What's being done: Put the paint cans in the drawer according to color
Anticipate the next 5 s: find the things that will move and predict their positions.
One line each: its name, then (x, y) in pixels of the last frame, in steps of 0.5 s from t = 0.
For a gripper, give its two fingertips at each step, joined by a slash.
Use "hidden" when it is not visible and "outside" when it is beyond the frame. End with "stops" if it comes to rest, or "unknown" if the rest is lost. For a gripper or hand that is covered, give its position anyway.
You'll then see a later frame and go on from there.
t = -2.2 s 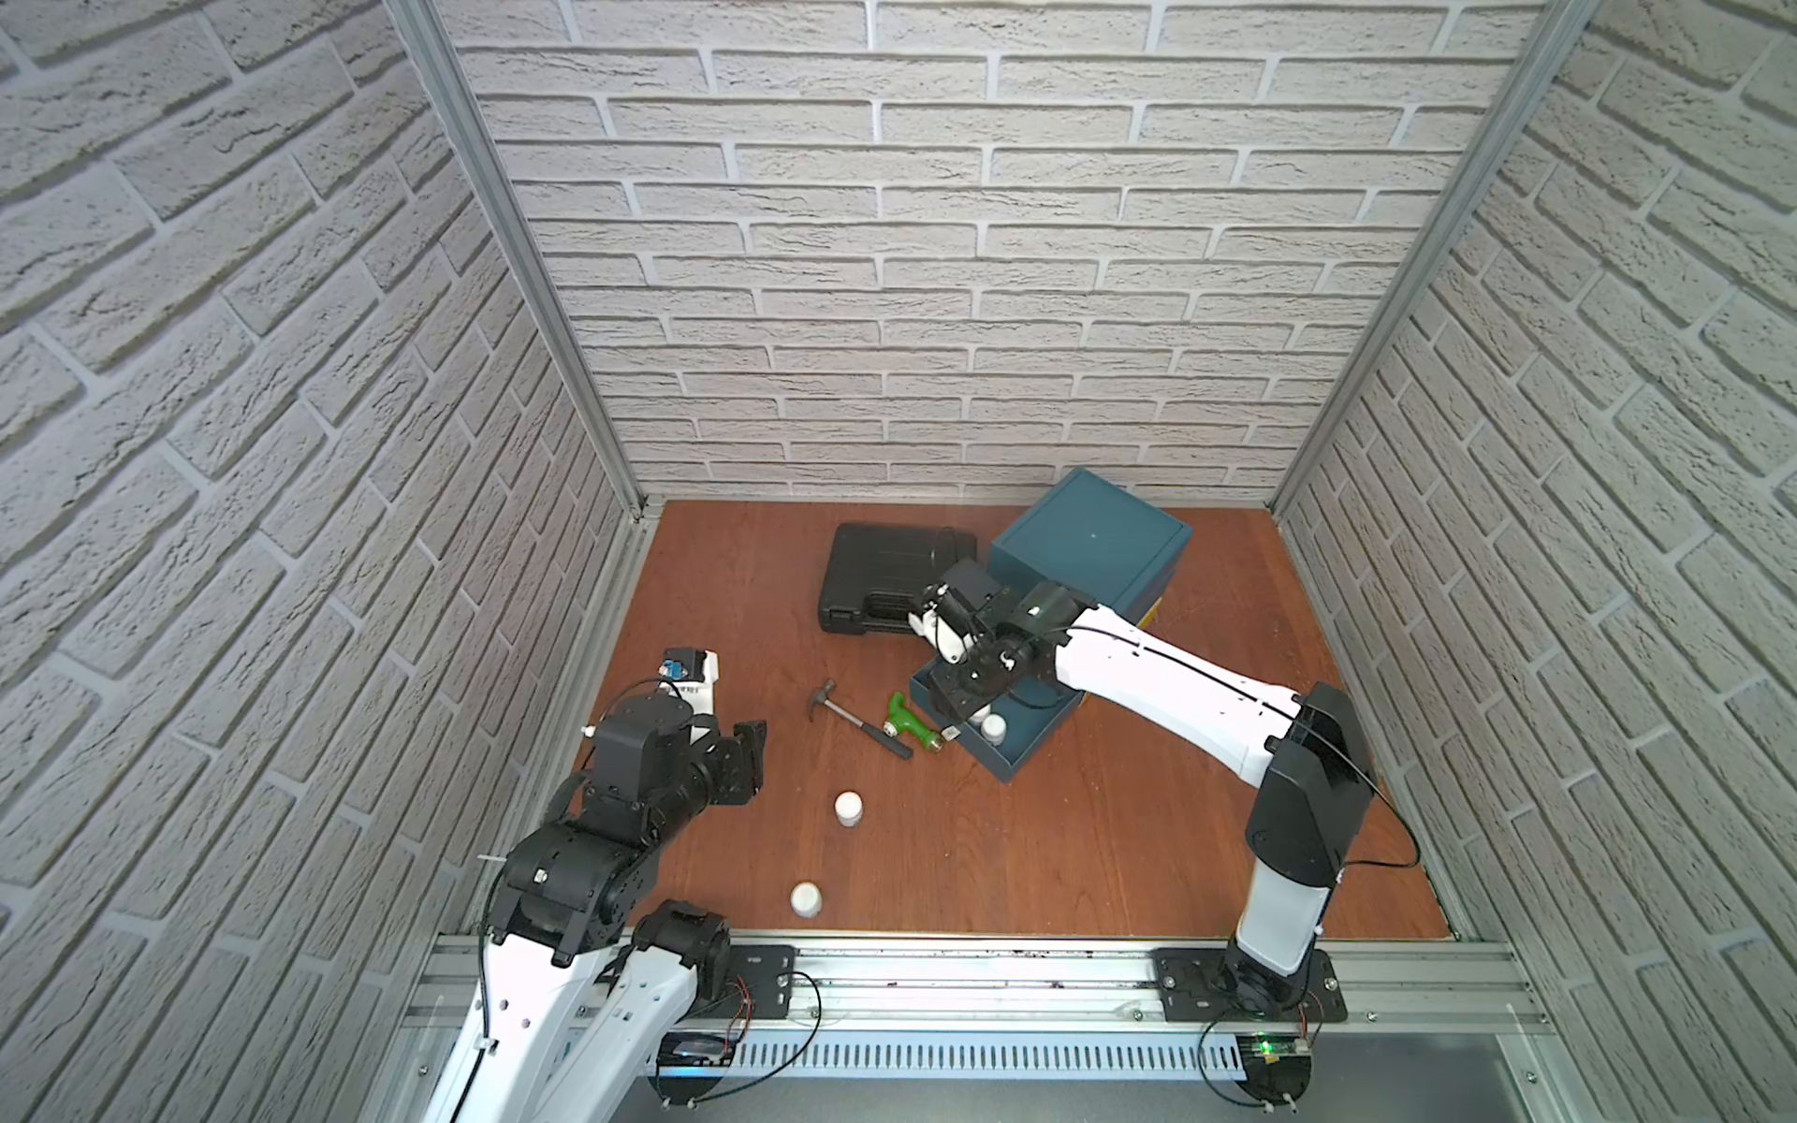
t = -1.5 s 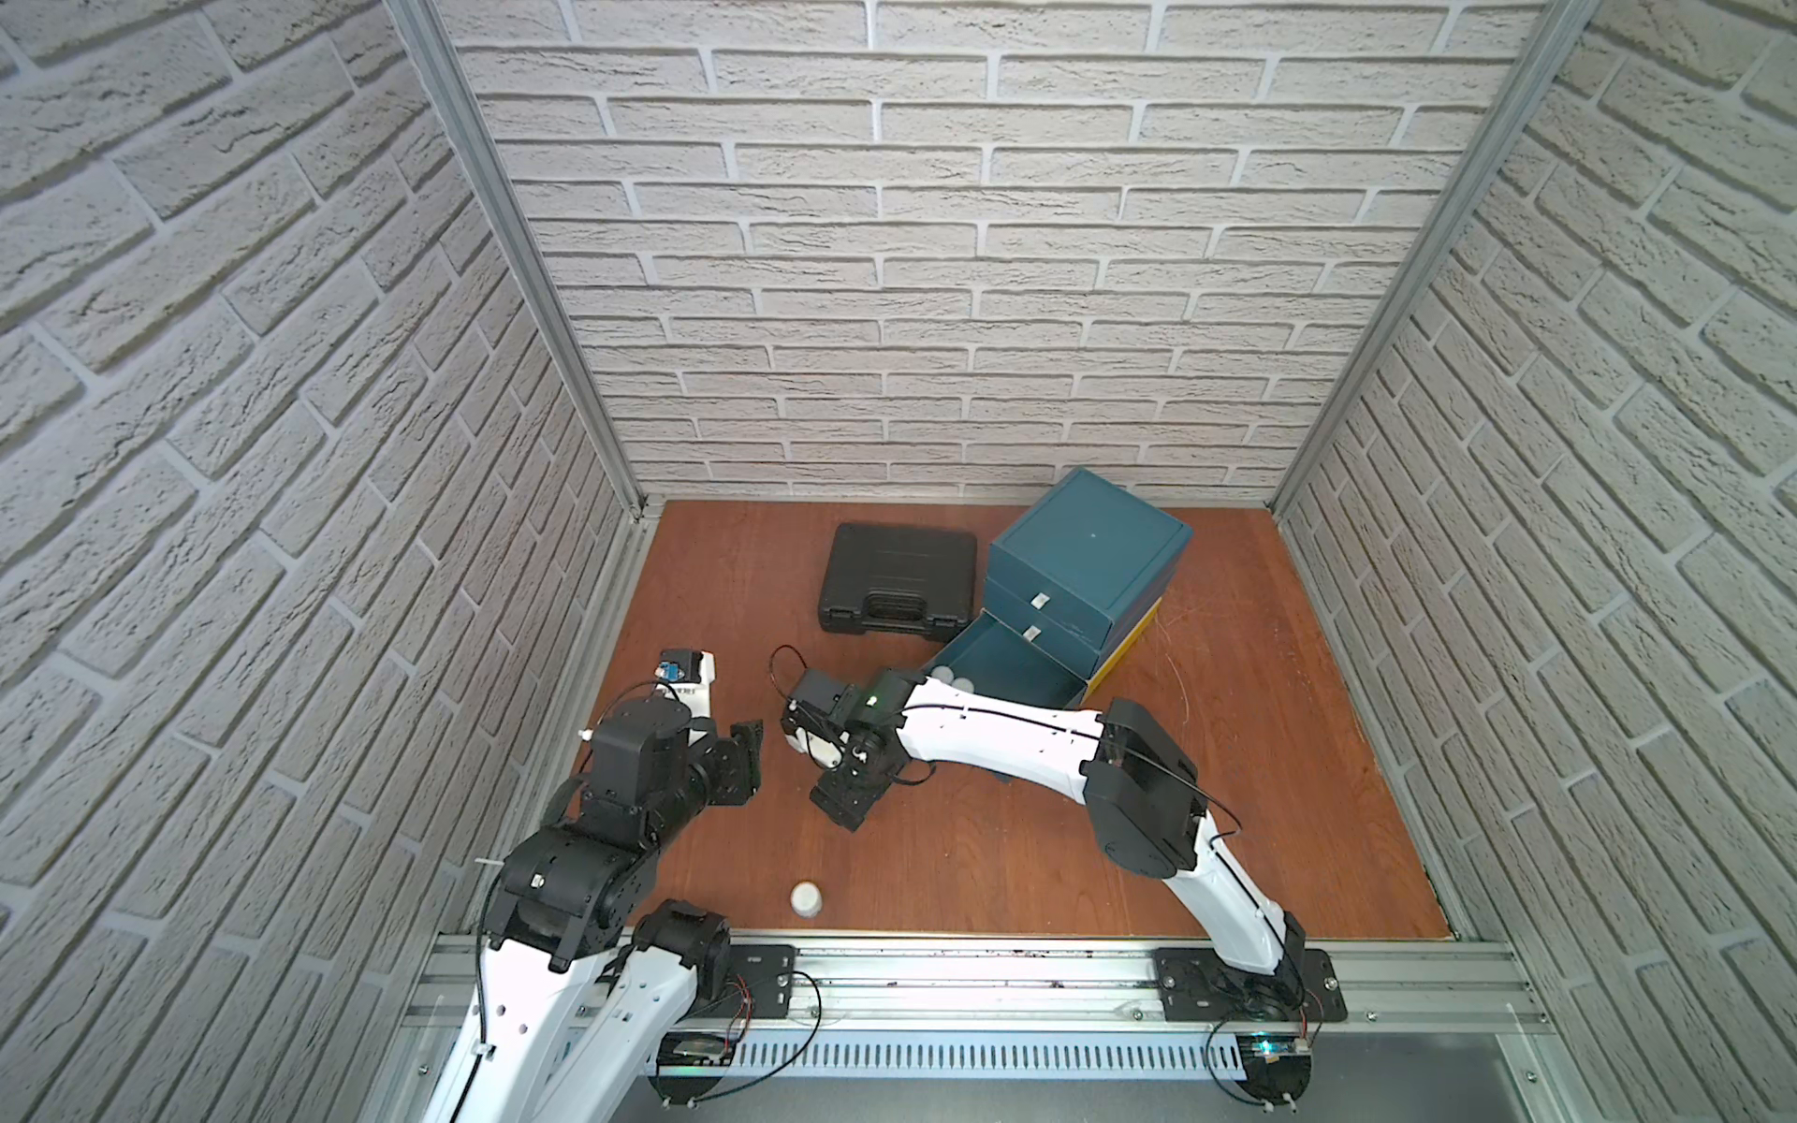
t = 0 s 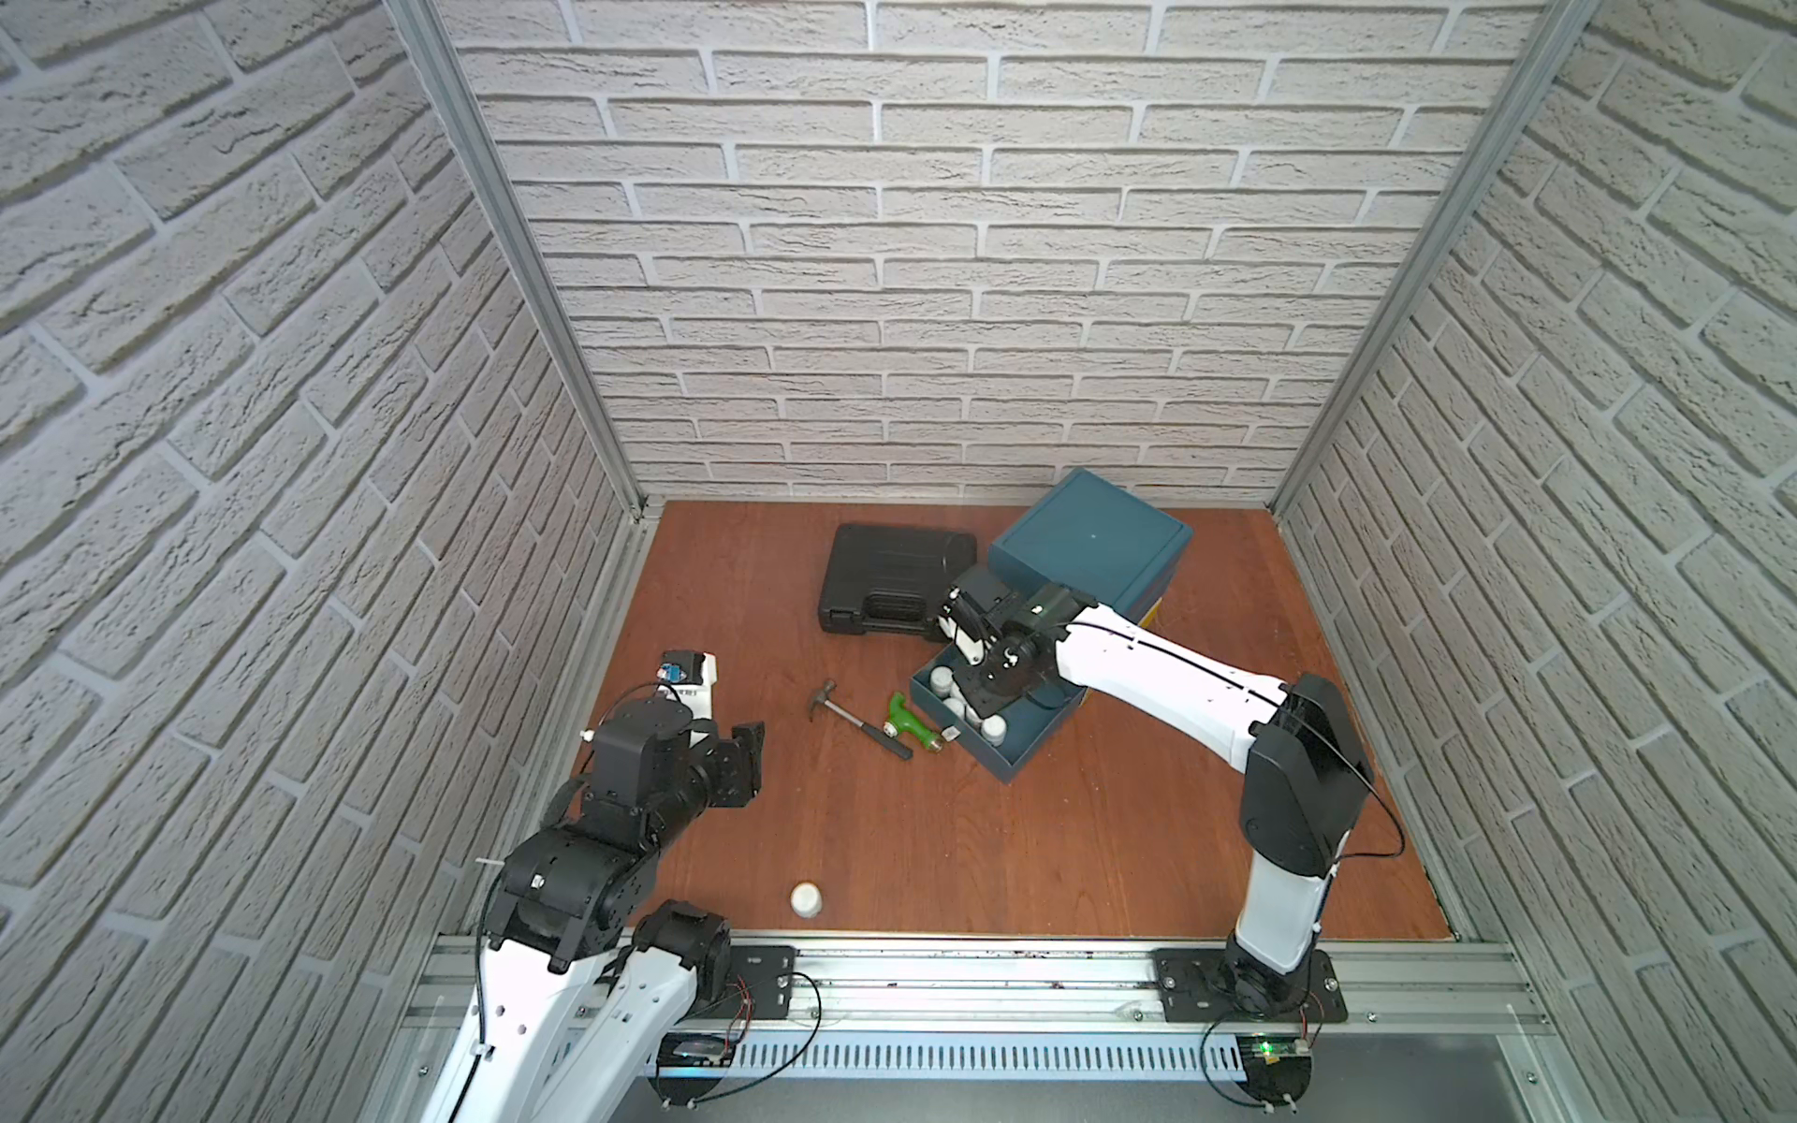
left gripper: (758, 727)/(736, 730) (758, 727)/(736, 730) (759, 727)/(737, 730) (761, 727)/(738, 730) (756, 728)/(733, 732) (747, 730)/(722, 736) (705, 738)/(682, 752) stops
right gripper: (969, 705)/(991, 713) (995, 708)/(1017, 715) (992, 714)/(1014, 723) (988, 719)/(1011, 730) (942, 761)/(970, 775) (842, 851)/(882, 870) (786, 904)/(828, 924) (778, 910)/(820, 929) (786, 904)/(826, 918) (806, 853)/(842, 870) (949, 699)/(974, 710)

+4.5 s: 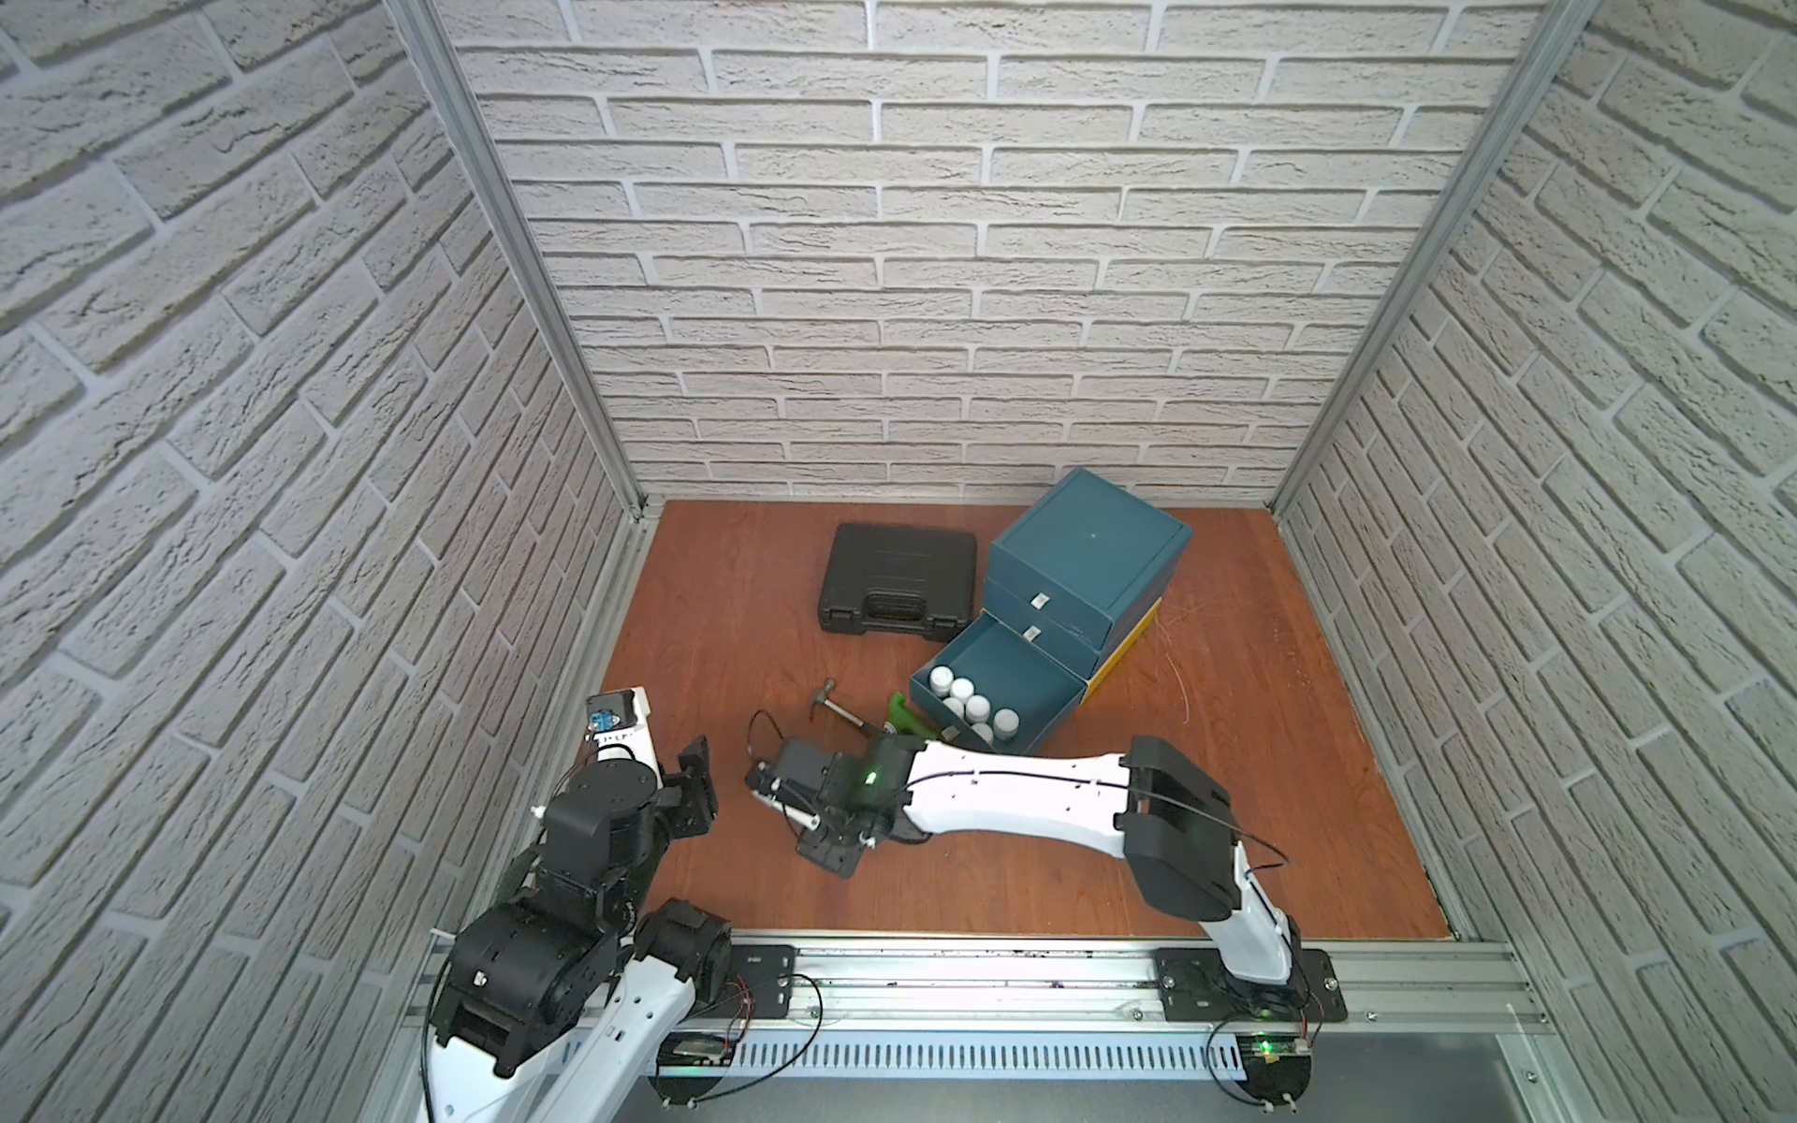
left gripper: (705, 738)/(682, 752) (713, 738)/(691, 752) (716, 738)/(693, 752) (717, 738)/(695, 751) (744, 735)/(722, 741) (799, 728)/(776, 724) (898, 750)/(882, 727) (921, 745)/(902, 722) (938, 739)/(921, 715) (950, 734)/(934, 710) (954, 731)/(937, 708)
right gripper: (806, 853)/(842, 870) (949, 699)/(974, 710) (982, 698)/(1005, 708) (981, 714)/(1006, 716) (983, 706)/(1008, 706) (983, 678)/(1008, 685) (991, 649)/(1014, 663) (1003, 648)/(1027, 663) (1015, 646)/(1040, 663) stops

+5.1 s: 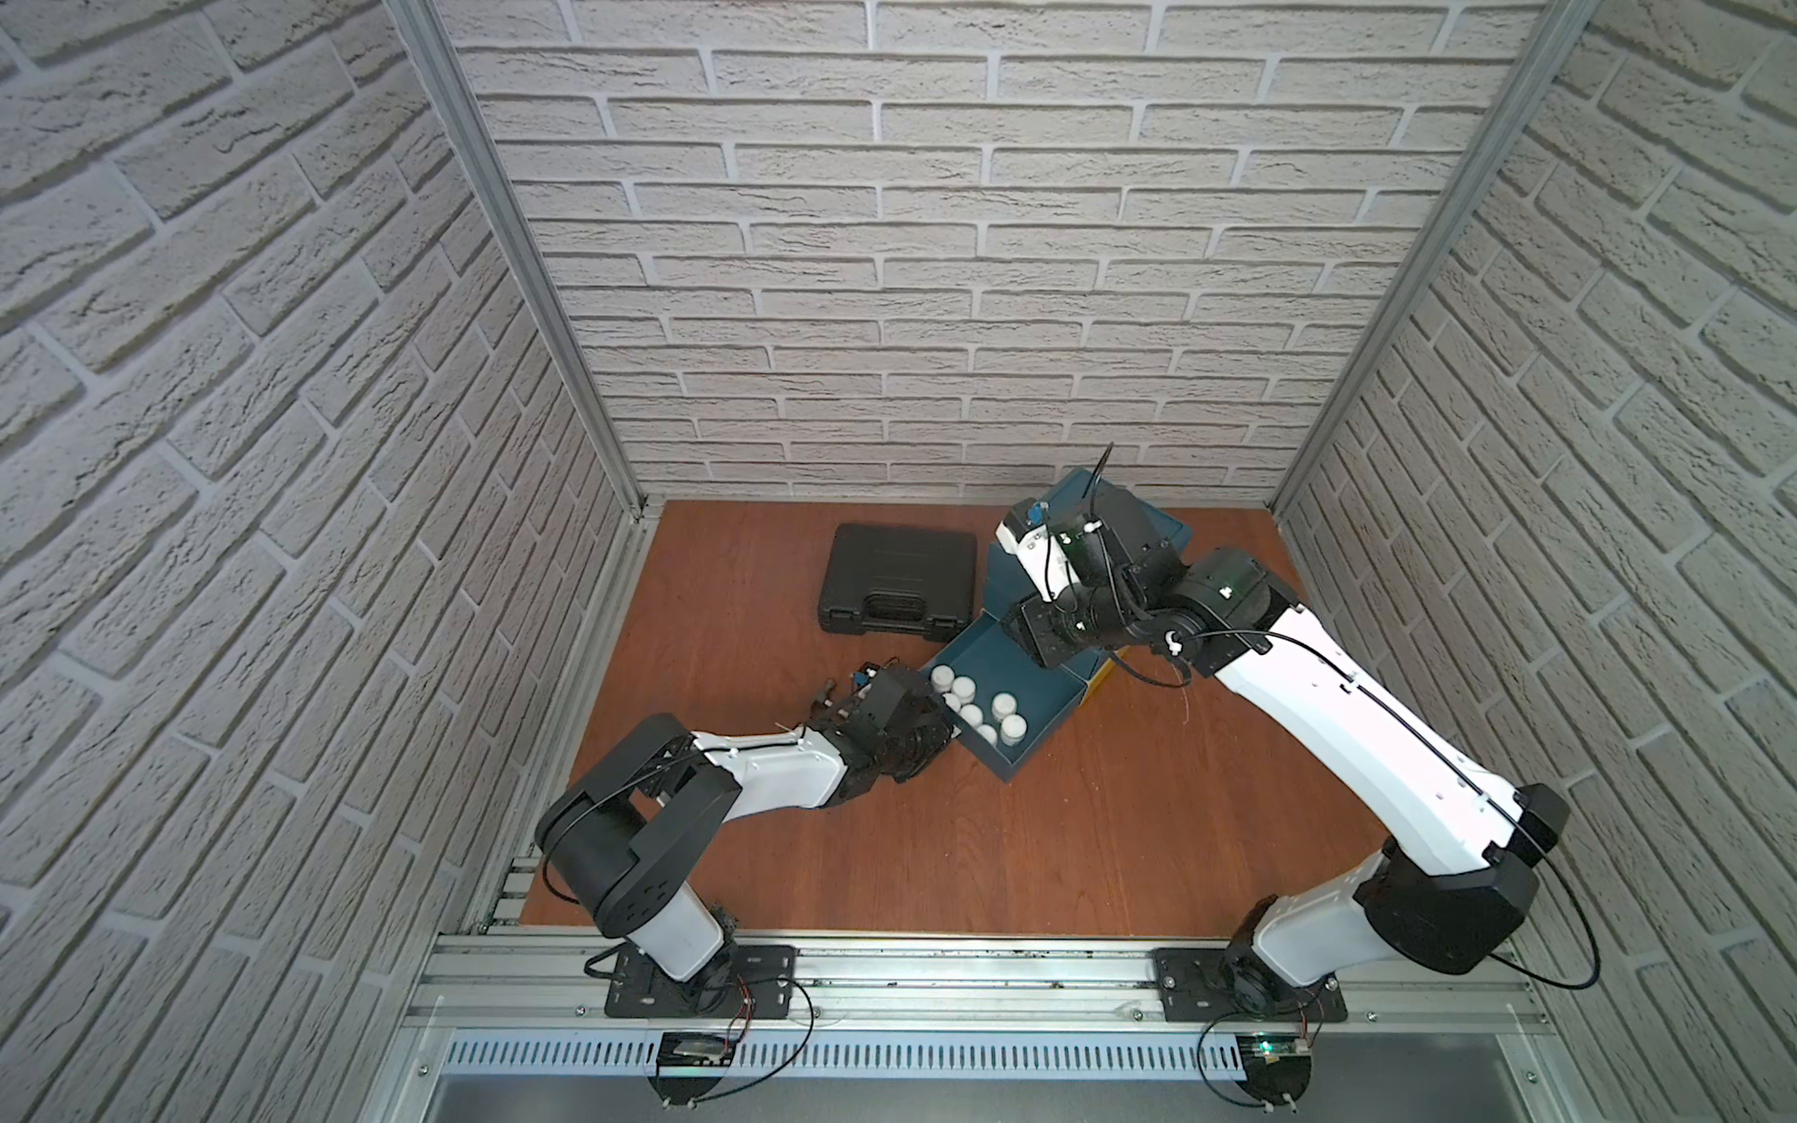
white paint can: (969, 716) (980, 702) (1010, 677) hidden hidden hidden hidden hidden hidden hidden hidden
white paint can: (1002, 707) (1011, 694) (1038, 673) hidden hidden hidden hidden hidden hidden hidden hidden
white paint can: (941, 679) (952, 666) (979, 645) hidden hidden hidden hidden hidden hidden hidden hidden
white paint can: (1011, 730) (1022, 716) (1050, 691) hidden hidden hidden hidden hidden hidden hidden hidden
teal drawer: (1000, 696) (1009, 685) (1033, 664) (1048, 650) (1059, 637) stops
left gripper: (955, 730)/(938, 707) (966, 716)/(949, 694) (993, 693)/(977, 670) (1012, 674)/(995, 653) (1028, 657)/(1011, 637) (1019, 648)/(1002, 628) (946, 631)/(929, 604) (807, 650)/(783, 618) (744, 691)/(702, 685) (747, 680)/(712, 676) (750, 669)/(722, 667)
right gripper: (1025, 646)/(1050, 663) (1025, 648)/(1050, 665) (1032, 649)/(1057, 665) (1037, 646)/(1062, 663) (1042, 643)/(1067, 660) (1056, 623)/(1076, 648) (1130, 606)/(1135, 648) (1209, 659)/(1206, 702) (1171, 705)/(1176, 744) (1162, 689)/(1165, 726) (1153, 673)/(1154, 708)

